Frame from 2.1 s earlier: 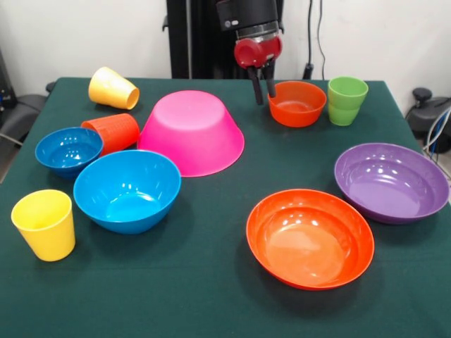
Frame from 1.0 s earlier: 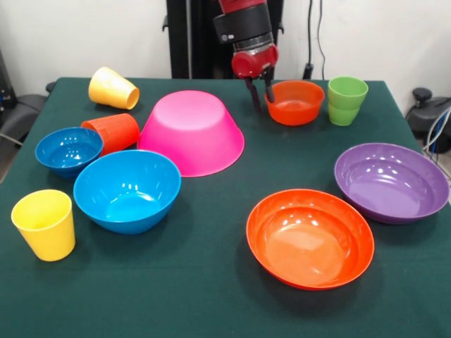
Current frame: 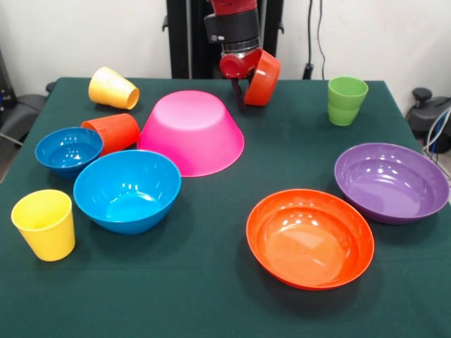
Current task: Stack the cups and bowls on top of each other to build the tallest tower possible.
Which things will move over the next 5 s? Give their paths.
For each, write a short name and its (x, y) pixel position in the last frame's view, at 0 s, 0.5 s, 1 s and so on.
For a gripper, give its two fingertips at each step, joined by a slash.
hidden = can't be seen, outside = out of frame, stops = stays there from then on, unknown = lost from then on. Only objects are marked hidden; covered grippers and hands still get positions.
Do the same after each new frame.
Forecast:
small orange bowl: (261, 77) (261, 77) (260, 76) (259, 75) (260, 75) (251, 74) (237, 70) (222, 51) (218, 46) (214, 49) (212, 60)
robot gripper: (242, 110)/(252, 101) (242, 110)/(252, 101) (242, 108)/(252, 100) (241, 106)/(250, 98) (242, 105)/(248, 99) (235, 88)/(239, 84) (224, 63)/(227, 61) (212, 42)/(214, 40) (207, 35)/(209, 33) (205, 38)/(207, 36) (205, 51)/(207, 48)

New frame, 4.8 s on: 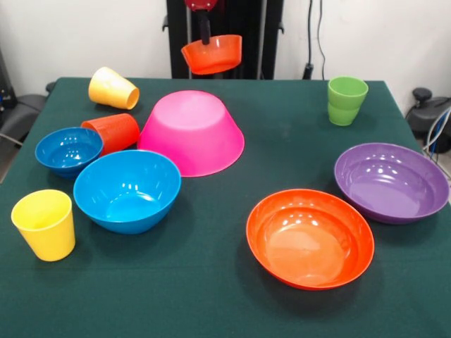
small orange bowl: (213, 54) (210, 70) (199, 67) (194, 66) (189, 69) (181, 70) (171, 61) (171, 62) (178, 53) (192, 55) (201, 71)
robot gripper: (206, 44)/(207, 42) (205, 60)/(206, 57) (195, 56)/(196, 54) (190, 55)/(191, 53) (186, 60)/(187, 58) (178, 63)/(180, 61) (169, 58)/(171, 56) (170, 58)/(171, 56) (175, 53)/(177, 51) (185, 54)/(187, 51) (193, 68)/(194, 65)

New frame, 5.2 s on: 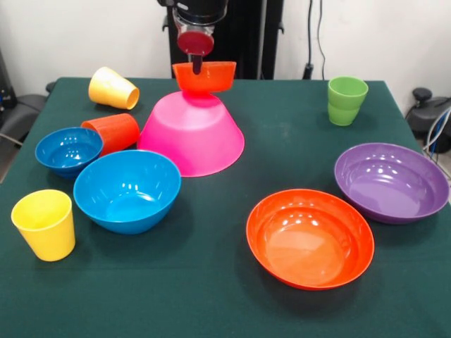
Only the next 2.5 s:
small orange bowl: (204, 77) (206, 82) (206, 83) (205, 84) (201, 89) (199, 91)
robot gripper: (197, 74)/(197, 71) (200, 84)/(201, 81) (199, 86)/(200, 83) (197, 89)/(199, 87) (193, 97)/(194, 93) (190, 99)/(191, 96)

